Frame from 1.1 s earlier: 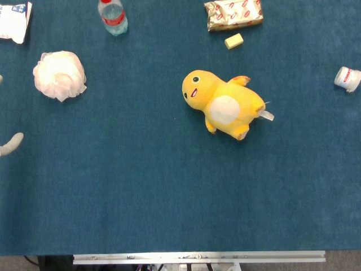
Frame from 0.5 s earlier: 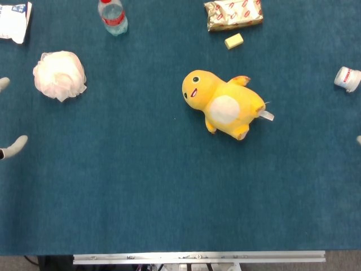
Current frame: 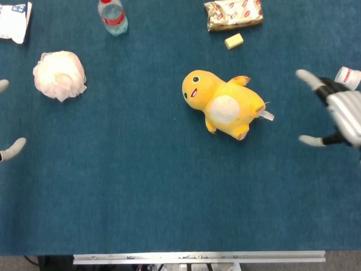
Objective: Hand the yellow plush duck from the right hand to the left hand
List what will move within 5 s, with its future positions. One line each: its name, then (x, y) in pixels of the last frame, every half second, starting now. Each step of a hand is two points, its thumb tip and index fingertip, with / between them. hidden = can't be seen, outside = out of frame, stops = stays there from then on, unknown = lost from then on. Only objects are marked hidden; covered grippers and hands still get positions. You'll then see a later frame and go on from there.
yellow plush duck: (224, 104) (224, 104) (214, 103) (211, 95) (194, 96) (170, 101) (153, 99) (140, 101) (131, 103) (129, 107) (128, 111)
left robot hand: (24, 139)/(7, 82) (15, 144)/(0, 86) (7, 145)/(0, 88) (9, 142)/(0, 83) (43, 138)/(35, 76) (83, 139)/(82, 72) (103, 134)/(105, 69) (111, 123)/(110, 61) (118, 119)/(115, 63) (120, 120)/(119, 73) (123, 120)/(123, 86)
right robot hand: (300, 138)/(297, 72) (262, 136)/(250, 78) (235, 129)/(223, 82) (232, 118)/(219, 74) (224, 119)/(205, 76) (205, 122)/(181, 84) (189, 118)/(163, 84) (177, 120)/(150, 86) (166, 121)/(138, 89) (163, 121)/(134, 89) (162, 121)/(132, 89)

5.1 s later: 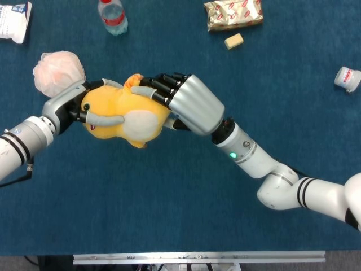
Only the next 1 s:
yellow plush duck: (127, 112) (122, 109) (115, 111)
left robot hand: (123, 120)/(124, 88) (115, 117)/(116, 87) (106, 116)/(109, 88)
right robot hand: (162, 121)/(131, 89) (163, 119)/(137, 78) (193, 108)/(170, 62)

